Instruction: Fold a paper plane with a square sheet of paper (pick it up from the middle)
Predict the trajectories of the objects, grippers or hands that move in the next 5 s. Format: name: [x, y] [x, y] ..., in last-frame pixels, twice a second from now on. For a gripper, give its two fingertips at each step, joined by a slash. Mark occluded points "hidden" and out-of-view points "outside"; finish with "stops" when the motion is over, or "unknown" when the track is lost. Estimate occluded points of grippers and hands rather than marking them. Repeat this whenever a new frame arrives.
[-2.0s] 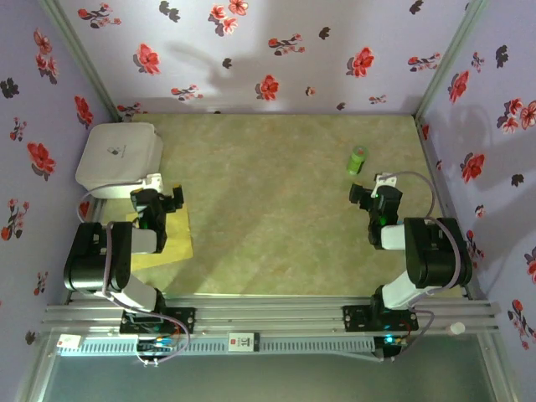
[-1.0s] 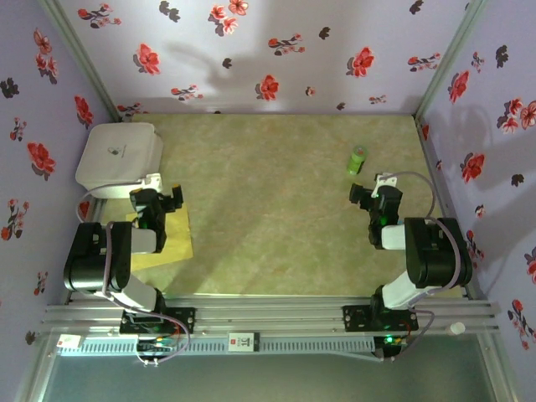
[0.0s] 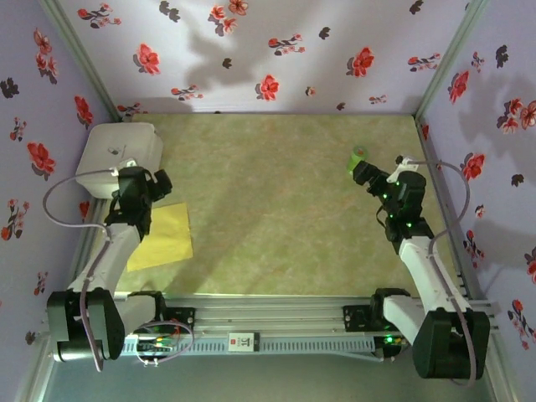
yellow paper sheet: [159, 236] [159, 236] [159, 236] [173, 232] [222, 227] [222, 227] [222, 227] [233, 227] [244, 226] [248, 226] [248, 226]
robot's left gripper: [130, 190]/[158, 176] [143, 228]/[169, 211] [152, 237]/[177, 220] [163, 235]/[187, 219] [216, 227]/[240, 213] [234, 210]/[261, 199] [208, 216]/[236, 216] [211, 224]/[239, 225] [232, 223]/[260, 224] [233, 215]/[260, 217] [232, 218]/[258, 220]
robot's right gripper: [362, 163]/[386, 174] [311, 183]/[329, 192] [295, 195]/[315, 202] [300, 192]/[321, 199] [308, 193]/[330, 202] [313, 196]/[336, 206] [310, 199]/[332, 209] [301, 201]/[323, 209] [302, 212]/[325, 220] [300, 213]/[323, 221] [294, 217]/[318, 225]

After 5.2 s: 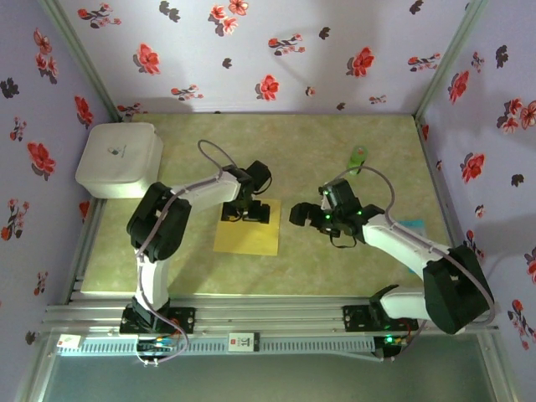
yellow paper sheet: [248, 226] [248, 226] [249, 226] [251, 225] [258, 221] [277, 213] [291, 213] [289, 219] [281, 225] [275, 225] [273, 225]
robot's left gripper: [234, 220]/[261, 221] [234, 222]/[261, 224] [236, 222]/[262, 224] [242, 221]/[261, 223] [251, 217]/[262, 218] [273, 210]/[282, 210] [289, 210]/[296, 207] [282, 219]/[290, 215] [267, 223]/[280, 219] [259, 222]/[271, 219] [254, 222]/[267, 220]
robot's right gripper: [293, 217]/[317, 225] [293, 218]/[317, 225] [295, 218]/[319, 226] [295, 217]/[320, 225] [301, 210]/[326, 218] [319, 215]/[347, 224] [321, 207]/[344, 221] [312, 205]/[333, 218] [309, 205]/[329, 219] [302, 210]/[322, 224] [298, 211]/[319, 224]

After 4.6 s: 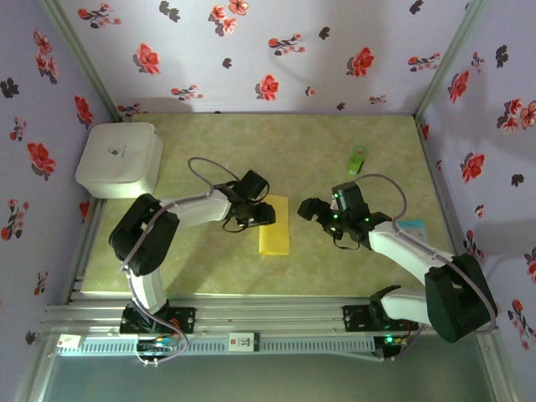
robot's right gripper: [301, 211]/[321, 224] [298, 211]/[319, 224] [299, 210]/[320, 224] [299, 212]/[321, 226] [300, 212]/[321, 226] [300, 214]/[321, 227] [300, 214]/[320, 227] [297, 220]/[301, 224] [297, 219]/[300, 222] [292, 219]/[292, 219] [282, 220]/[282, 220]

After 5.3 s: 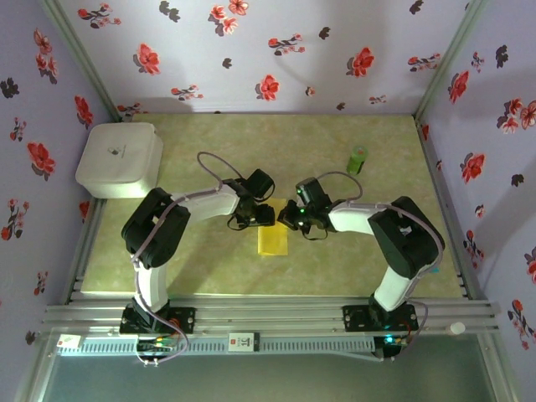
yellow paper sheet: [272, 226] [273, 226] [283, 224] [287, 224] stops
robot's left gripper: [253, 224]/[269, 223] [253, 224]/[269, 223] [257, 211]/[270, 209] [282, 208]/[282, 208] [283, 216]/[283, 215] [276, 227]/[276, 227] [279, 220]/[279, 220] [277, 233]/[277, 233] [276, 232]/[276, 232] [281, 239]/[281, 239] [279, 240]/[279, 240]
robot's right gripper: [279, 220]/[279, 220] [280, 224]/[280, 224] [292, 221]/[292, 221] stops

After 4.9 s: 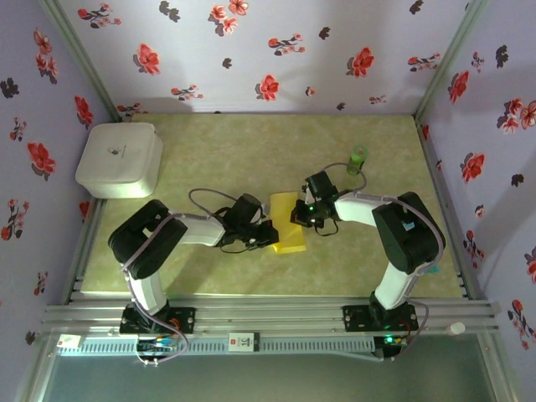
robot's left gripper: [279, 241]/[279, 240] [284, 239]/[284, 239] [280, 249]/[280, 249] [276, 253]/[276, 253] [277, 211]/[277, 211] [275, 217]/[275, 217] [277, 208]/[277, 207] [274, 211]/[274, 211] [276, 203]/[276, 203] [272, 205]/[272, 205] [269, 201]/[269, 201]

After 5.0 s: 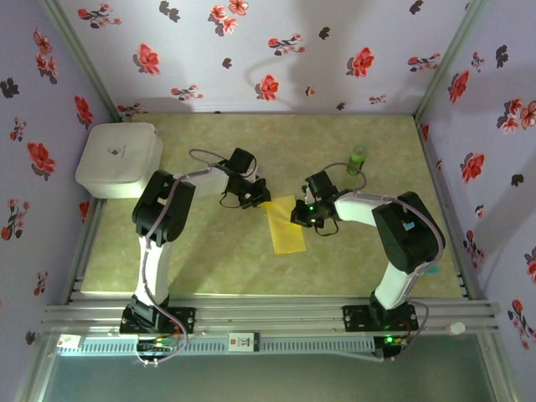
robot's left gripper: [269, 201]/[269, 201] [267, 197]/[268, 197] [262, 192]/[262, 192] [271, 191]/[271, 191] [279, 202]/[279, 202] [278, 211]/[278, 211] [278, 212]/[278, 212] [280, 208]/[280, 208] [282, 203]/[282, 203] [276, 195]/[283, 193] [273, 212]/[282, 214]
robot's right gripper: [294, 222]/[294, 222] [294, 221]/[294, 221] [294, 221]/[294, 221] [290, 219]/[295, 221] [303, 233]/[309, 236] [299, 238]/[306, 243] [295, 239]/[302, 245] [291, 233]/[298, 238] [291, 225]/[297, 230] [293, 224]/[297, 228] [294, 223]/[297, 226]

